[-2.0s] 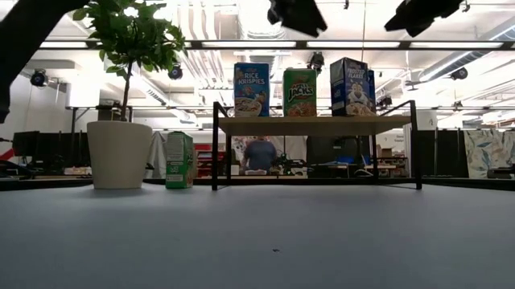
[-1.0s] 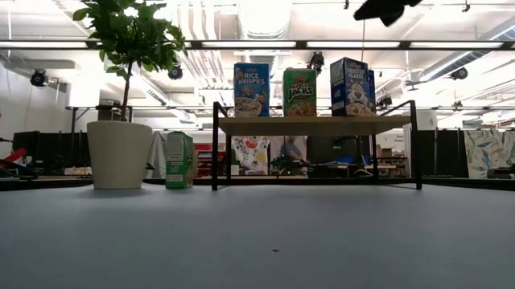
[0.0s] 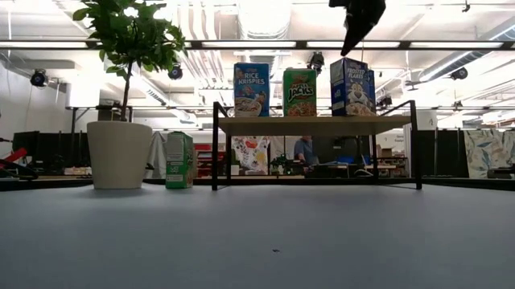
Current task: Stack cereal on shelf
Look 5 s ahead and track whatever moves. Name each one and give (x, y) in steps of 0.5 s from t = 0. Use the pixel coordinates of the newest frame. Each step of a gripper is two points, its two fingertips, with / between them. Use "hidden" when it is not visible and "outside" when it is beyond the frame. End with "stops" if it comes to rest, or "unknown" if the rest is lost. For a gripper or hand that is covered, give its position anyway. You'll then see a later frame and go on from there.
blue Frosted Flakes box: (351, 88) (352, 89) (359, 89) (365, 90) stops
robot's right gripper: (344, 52)/(344, 52) (344, 63)/(344, 63) (354, 63)/(354, 63) (358, 62)/(358, 62) (355, 58)/(355, 58) (352, 63)/(352, 63) (354, 63)/(354, 63) (366, 55)/(366, 55) (373, 61)/(373, 61) (375, 62)/(375, 62) (373, 57)/(373, 57)

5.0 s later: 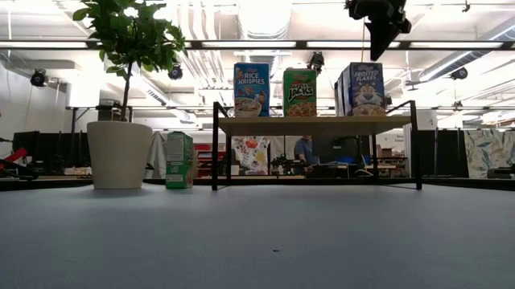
robot's right gripper: (373, 57)/(373, 57) (383, 60)/(383, 60) (383, 61)/(383, 61) (383, 60)/(383, 60) (361, 53)/(361, 53) (356, 64)/(356, 64) (357, 61)/(357, 61) (341, 56)/(341, 56) (343, 63)/(343, 63) stops

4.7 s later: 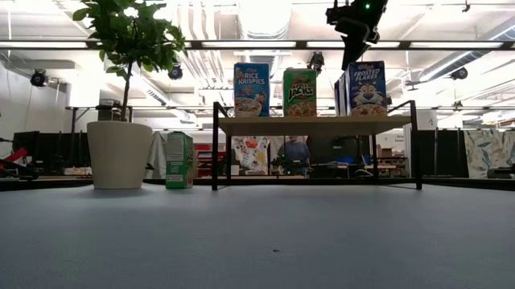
green Apple Jacks box: (180, 161) (180, 161) (180, 161) (180, 161) (180, 161) (180, 161) (180, 161) (180, 160) (182, 152) (175, 132) (184, 106)
robot's left gripper: outside outside (207, 9)/(216, 1) (178, 84)/(189, 83) (172, 117)/(185, 116) (173, 135)/(190, 135) (171, 137)/(189, 138) (173, 140)/(185, 140) (176, 132)/(186, 131) (165, 113)/(173, 110) (168, 84)/(169, 76)
robot's right gripper: (345, 66)/(345, 66) (345, 51)/(345, 51) (350, 17)/(350, 17) (349, 0)/(349, 0) (347, 2)/(347, 2) (347, 2)/(347, 2) (347, 2)/(347, 2) (347, 2)/(347, 2) (347, 2)/(347, 2) (347, 5)/(347, 5) outside

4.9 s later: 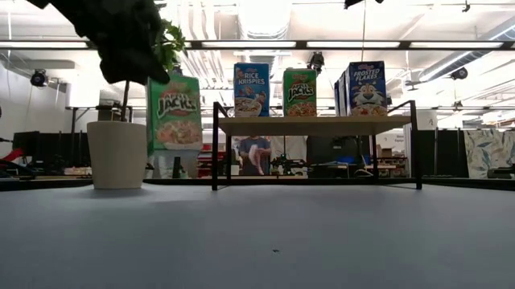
green Apple Jacks box: (175, 112) (223, 83) (260, 107) (270, 137) (266, 145) (264, 150) (265, 149) (275, 131) (296, 90) (304, 82) (302, 86)
robot's left gripper: (164, 92)/(167, 85) (199, 30)/(194, 17) (252, 74)/(251, 71) (266, 97)/(267, 97) (256, 98)/(256, 99) (224, 61)/(220, 60) (214, 61)/(212, 61) stops
robot's right gripper: (347, 4)/(347, 4) outside (342, 11)/(342, 11) (334, 28)/(331, 31) (310, 52)/(300, 61) (278, 95)/(271, 97) (282, 116)/(276, 117) (286, 98)/(282, 99) (309, 30)/(308, 32) (311, 62)/(310, 62) (309, 63)/(308, 62)

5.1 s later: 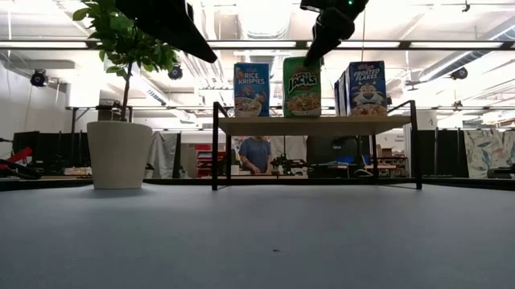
robot's left gripper: (214, 60)/(213, 61) (246, 51)/(252, 52) (292, 79)/(304, 85) (304, 101)/(305, 101) (304, 101)/(304, 101) (307, 98)/(307, 98) (308, 97)/(308, 97) (310, 96)/(310, 96) (310, 96)/(310, 96) (308, 96)/(308, 96) (300, 98)/(300, 98)
robot's right gripper: (309, 63)/(307, 61) (308, 60)/(307, 59) (313, 45)/(312, 45) (318, 27)/(317, 29) (319, 28)/(318, 30) (317, 55)/(316, 56) (315, 57)/(315, 57) (319, 59)/(319, 59) (320, 60)/(320, 60) (318, 54)/(318, 54) (321, 54)/(321, 54)

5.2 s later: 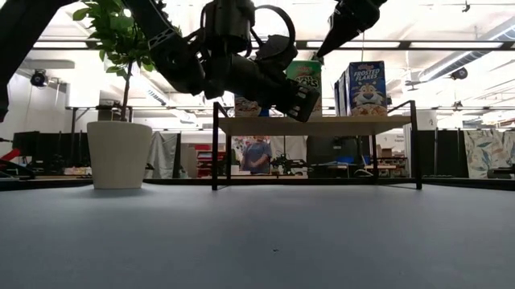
robot's left gripper: (299, 98)/(299, 98) (297, 100)/(297, 100) (295, 101)/(295, 101) (304, 89)/(304, 89) (285, 48)/(285, 48) (236, 30)/(236, 30) (212, 41)/(212, 41) (206, 48)/(206, 48) (176, 39)/(176, 39) (161, 32)/(161, 32) (154, 29)/(154, 29)
robot's right gripper: (321, 54)/(321, 54) (321, 54)/(321, 54) (321, 54)/(321, 54) (324, 56)/(324, 56) (328, 71)/(328, 71) (333, 84)/(332, 84) (337, 104)/(337, 104) (346, 110)/(346, 110) (355, 67)/(354, 68) (370, 59)/(369, 60) (387, 50)/(386, 51)

